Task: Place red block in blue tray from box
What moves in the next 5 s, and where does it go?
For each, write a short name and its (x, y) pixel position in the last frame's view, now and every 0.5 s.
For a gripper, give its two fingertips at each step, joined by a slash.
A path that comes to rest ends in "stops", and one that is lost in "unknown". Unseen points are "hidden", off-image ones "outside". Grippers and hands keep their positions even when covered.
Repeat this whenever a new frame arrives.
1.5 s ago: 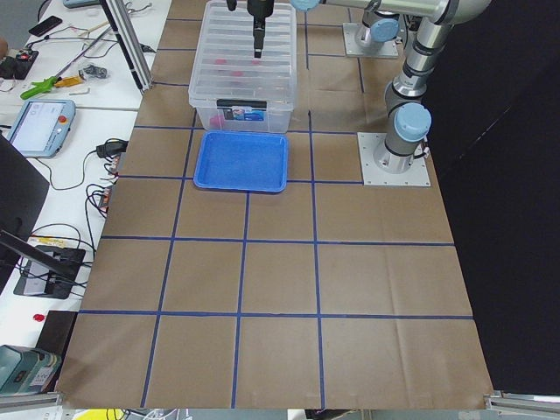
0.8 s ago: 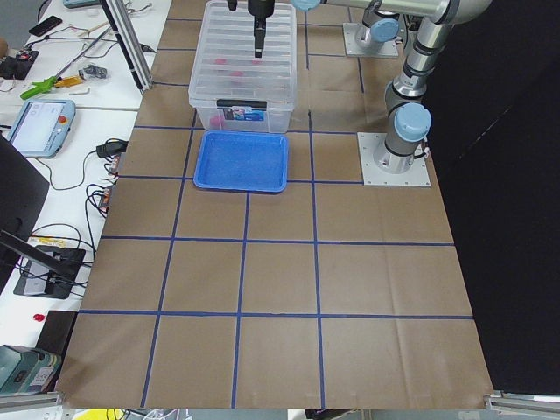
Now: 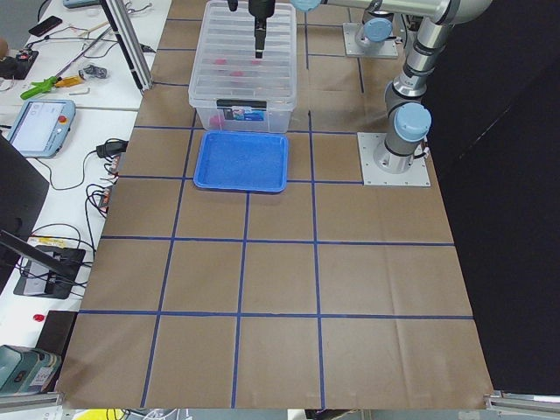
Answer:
clear plastic box lid: (245, 50) (245, 49) (245, 49) (245, 47) (246, 41) (247, 33) (248, 24) (249, 18) stops
robot's left gripper: (259, 58)/(259, 41) (259, 58)/(260, 41) (259, 58)/(260, 41) (259, 58)/(260, 41) (259, 58)/(260, 41) (256, 59)/(265, 43) (256, 59)/(276, 48) (252, 57)/(278, 55) (247, 68)/(271, 68) (241, 84)/(263, 84) (239, 96)/(260, 97)
robot's right gripper: outside outside (261, 7)/outside (261, 9)/outside (259, 4)/outside outside outside outside outside outside outside

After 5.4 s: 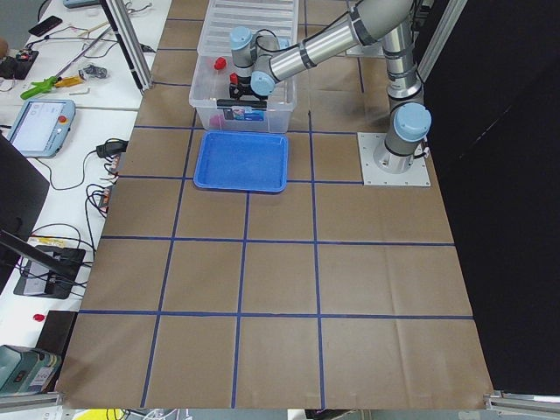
red block: hidden hidden hidden (252, 73) (250, 103) (248, 134) (247, 157) stops
robot's left gripper: (242, 105)/(262, 106) (246, 109)/(259, 109) (248, 97)/(256, 97) (249, 76)/(258, 76) (239, 107)/(248, 106) (238, 141)/(247, 141) (244, 158)/(253, 158) (243, 158)/(252, 158) (233, 141)/(256, 141) (236, 100)/(261, 96) (247, 67)/(271, 58)

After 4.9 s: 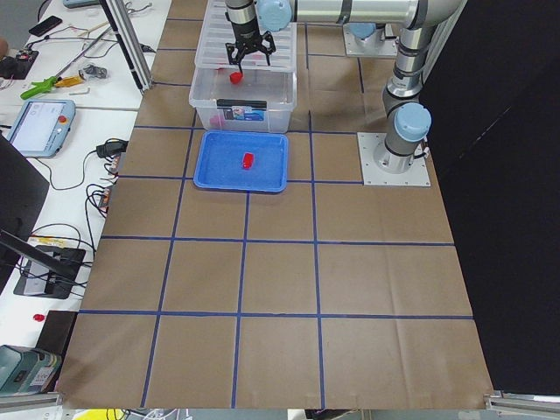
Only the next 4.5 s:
clear plastic box lid: (248, 22) (247, 28) (246, 34) (246, 38) (246, 42) (246, 44) (245, 47) stops
robot's left gripper: (243, 73)/(268, 65) (257, 54)/(278, 42) (262, 50)/(274, 35) (267, 52)/(268, 35) stops
robot's right gripper: outside outside outside outside (271, 1)/outside (270, 4)/outside (268, 3)/outside outside outside outside

